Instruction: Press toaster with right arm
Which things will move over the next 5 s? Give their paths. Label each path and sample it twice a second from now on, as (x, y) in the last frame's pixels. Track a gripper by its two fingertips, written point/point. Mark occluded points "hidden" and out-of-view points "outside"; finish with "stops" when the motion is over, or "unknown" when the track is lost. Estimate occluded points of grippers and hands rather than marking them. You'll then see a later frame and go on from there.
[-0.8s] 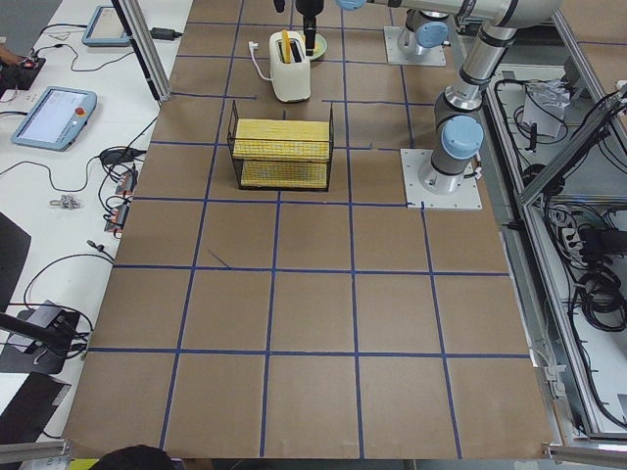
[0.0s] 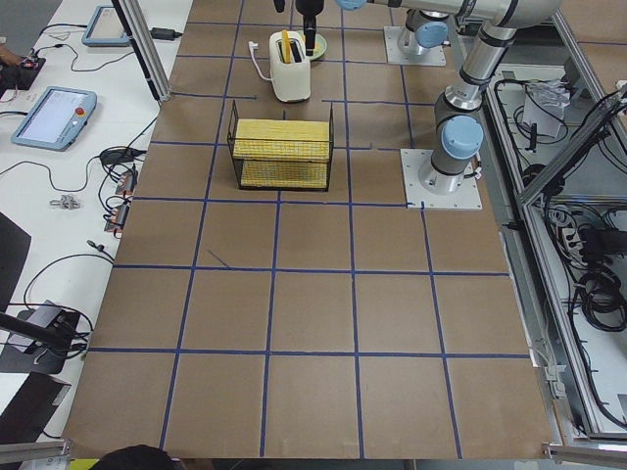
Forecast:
left gripper: (278, 12)/(281, 12) (278, 12)/(281, 12) (278, 12)/(281, 12) (278, 12)/(281, 12) (278, 12)/(281, 12) (280, 23)/(283, 23) (282, 37)/(285, 37) (282, 43)/(285, 43) (282, 48)/(285, 48) stops

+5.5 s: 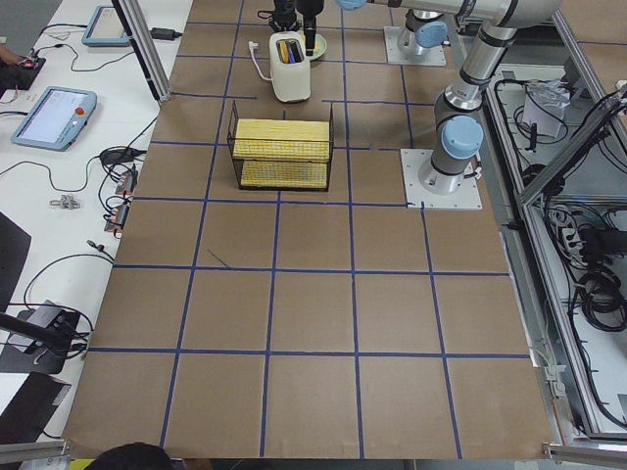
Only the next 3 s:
yellow bread slice: (286, 63) (286, 58) (285, 54) stops
left gripper: (284, 55)/(287, 55) (282, 41)/(285, 41) (280, 27)/(283, 27) (278, 12)/(281, 12) stops

